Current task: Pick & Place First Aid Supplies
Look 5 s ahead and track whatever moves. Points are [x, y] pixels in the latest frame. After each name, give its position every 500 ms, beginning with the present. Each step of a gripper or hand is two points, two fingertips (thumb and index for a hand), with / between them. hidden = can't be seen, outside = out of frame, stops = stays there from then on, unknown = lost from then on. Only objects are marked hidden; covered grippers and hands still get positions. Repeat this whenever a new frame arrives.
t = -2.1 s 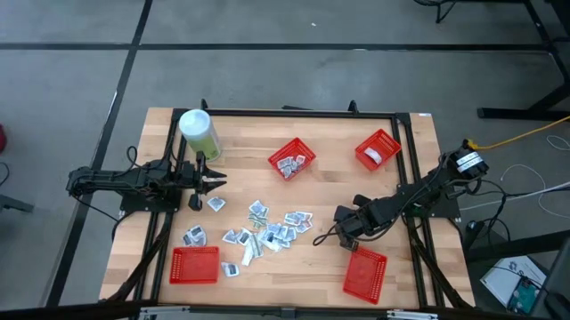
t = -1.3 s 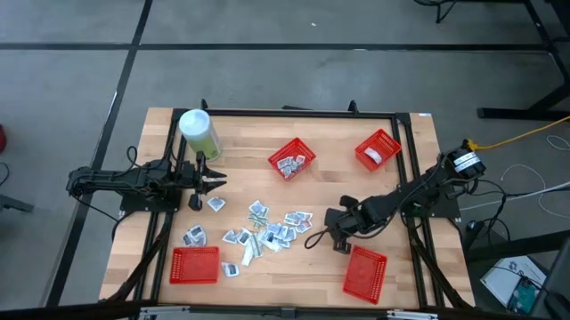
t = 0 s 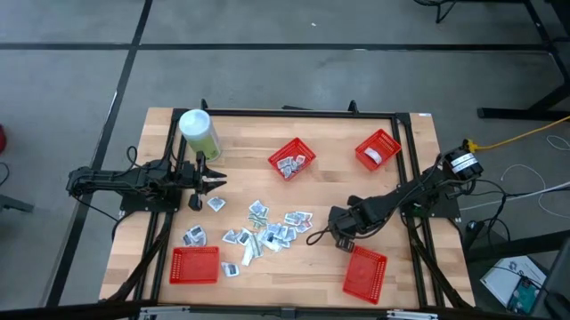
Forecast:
small white sachet: hidden hidden hidden [296, 181] [291, 163] stops
robot's right gripper: [341, 230]/[343, 225] [332, 224]/[333, 223] [311, 201]/[311, 200] [290, 180]/[291, 179] [293, 157]/[294, 155] [289, 165]/[293, 157] [284, 177]/[287, 166] [287, 206]/[288, 193] [290, 224]/[290, 210] [297, 232]/[297, 218] [298, 226]/[300, 213]

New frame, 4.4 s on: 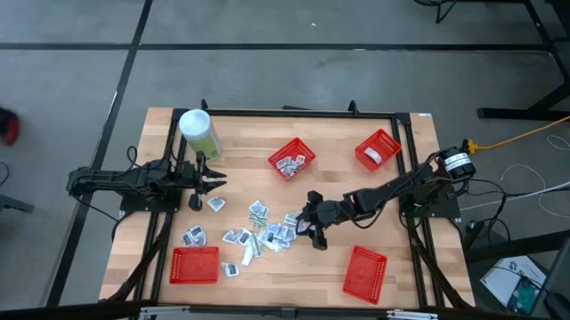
small white sachet: [303, 217] [303, 217] [301, 218] [297, 219] [293, 211] [290, 190] [286, 170] [284, 164] stops
hand on the left: outside outside outside outside [109, 67]/[112, 77] [243, 66]/[242, 75] [376, 65]/[372, 74] [440, 92]/[434, 97] [552, 138]/[561, 146] outside outside
robot's right gripper: [296, 232]/[295, 218] [298, 226]/[300, 212] [300, 225]/[301, 216] [300, 221]/[300, 220] [293, 219]/[293, 218] [280, 205]/[280, 204] [281, 172]/[281, 172] [284, 165]/[285, 164] [282, 171]/[284, 167] [279, 195]/[280, 191] [289, 210]/[289, 205]

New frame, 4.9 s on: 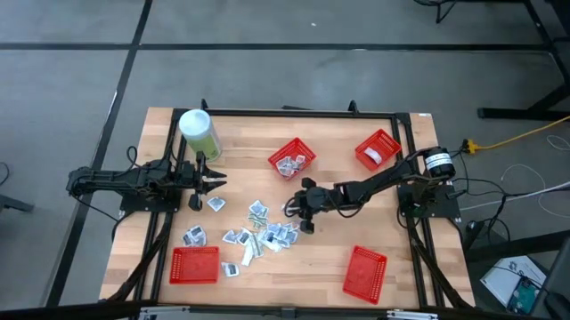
small white sachet: [289, 211] [289, 211] [287, 207] [285, 204] [276, 206] [268, 201] [261, 181] [270, 167] [284, 159] [288, 161] [288, 164]
robot's right gripper: [287, 209]/[288, 205] [292, 213]/[294, 204] [290, 213]/[291, 207] [287, 210]/[288, 209] [280, 213]/[280, 213] [270, 205]/[270, 205] [260, 183]/[260, 183] [273, 170]/[273, 170] [295, 157]/[295, 157] [301, 155]/[301, 154] [305, 160]/[309, 155]

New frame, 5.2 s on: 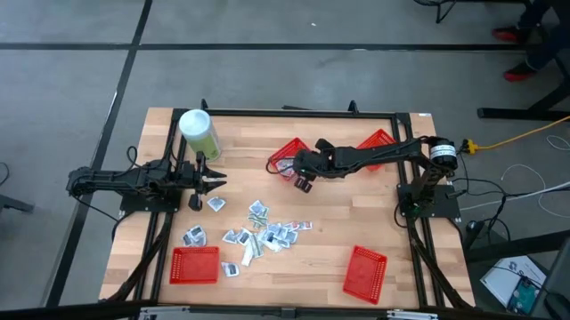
white and pink sachet: [305, 226] [305, 226] [305, 226] [305, 226] [305, 226] [304, 227] [304, 228] [304, 228] [303, 220] [296, 203] [290, 180]
robot's right gripper: [303, 165]/[306, 160] [301, 189]/[304, 183] [309, 213]/[311, 207] [306, 224]/[308, 217] [303, 230]/[304, 223] [307, 232]/[308, 225] [309, 230]/[309, 229] [310, 230]/[310, 229] [307, 221]/[307, 220] [300, 206]/[300, 206] [295, 179]/[295, 178]

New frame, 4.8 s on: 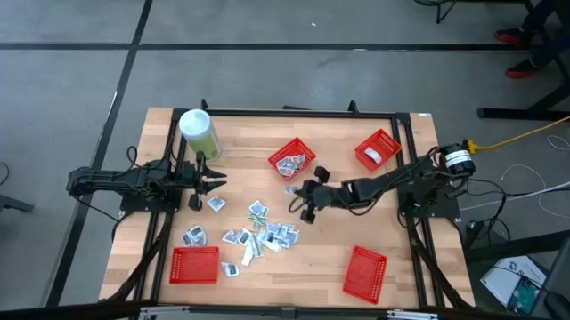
white and pink sachet: [291, 189] [288, 165] stops
white and blue sachet: [289, 230] [289, 230] [289, 230] [289, 230] [289, 230] [289, 230] [291, 227] [291, 225] [290, 220] [289, 211] [288, 195]
robot's right gripper: [295, 190]/[295, 190] [297, 166]/[297, 166] [295, 166]/[298, 163] [292, 180]/[295, 175] [294, 221]/[294, 214] [294, 232]/[293, 225] [297, 227]/[297, 222] [297, 225]/[297, 224] [296, 227]/[296, 227] [300, 221]/[300, 221] [290, 195]/[290, 194]

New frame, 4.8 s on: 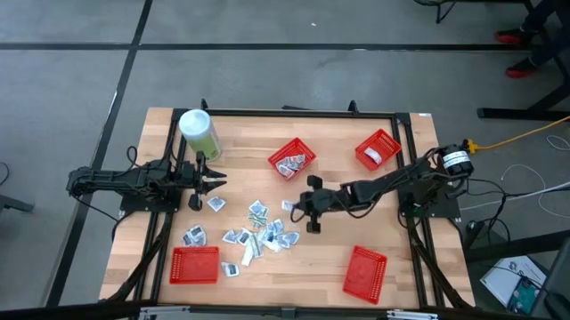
white and blue sachet: [289, 205] [288, 180] [288, 160] stops
robot's right gripper: [293, 206]/[293, 205] [291, 176]/[291, 175] [293, 162]/[294, 161] [292, 163]/[295, 160] [290, 170]/[293, 164] [285, 198]/[287, 191] [290, 231]/[289, 223] [288, 237]/[287, 230] [288, 237]/[287, 230] [288, 235]/[288, 234] [288, 238]/[287, 237]

